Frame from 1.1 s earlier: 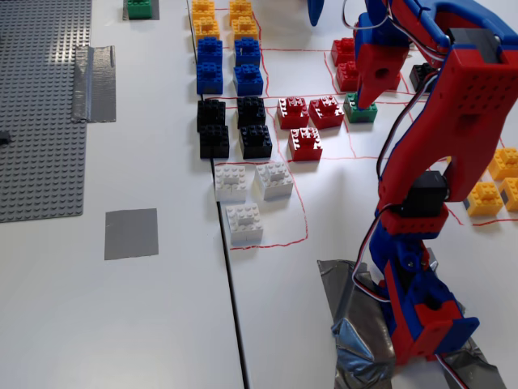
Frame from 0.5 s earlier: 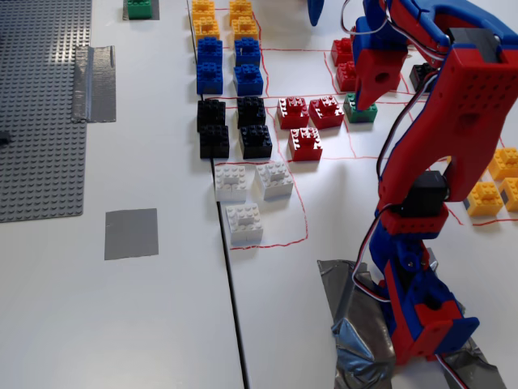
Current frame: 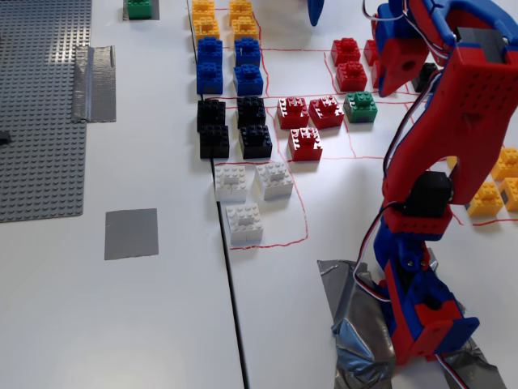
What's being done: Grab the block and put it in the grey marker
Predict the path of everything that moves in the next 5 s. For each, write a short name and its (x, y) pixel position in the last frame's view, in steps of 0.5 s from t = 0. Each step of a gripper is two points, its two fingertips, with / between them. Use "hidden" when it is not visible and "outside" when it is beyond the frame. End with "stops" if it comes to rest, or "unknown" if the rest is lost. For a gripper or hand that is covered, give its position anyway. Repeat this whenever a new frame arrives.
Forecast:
green block: (360, 108) (360, 108) (360, 108) (360, 108) (360, 108) (361, 110) (355, 89) (347, 63) (265, 58) (186, 109) (158, 184)
red and blue gripper: (376, 86)/(382, 96) (371, 85)/(380, 103) (367, 84)/(378, 109) (363, 83)/(376, 115) (352, 91)/(367, 120) (352, 95)/(366, 123) (346, 75)/(363, 102) (337, 49)/(358, 76) (249, 48)/(281, 72) (163, 107)/(208, 119) (135, 188)/(181, 190)

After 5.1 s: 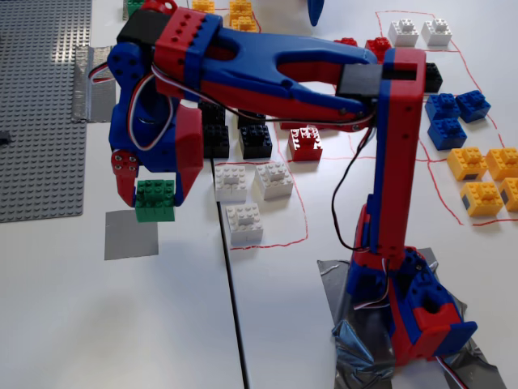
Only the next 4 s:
green block: (155, 200) (150, 222) (144, 230) (142, 233) stops
red and blue gripper: (132, 205)/(178, 204) (129, 227)/(172, 225) (123, 236)/(166, 234) (96, 210)/(150, 213) (151, 142)/(169, 146) (241, 58)/(247, 64) (344, 34)/(349, 39) (387, 37)/(390, 42) (390, 67)/(392, 72)

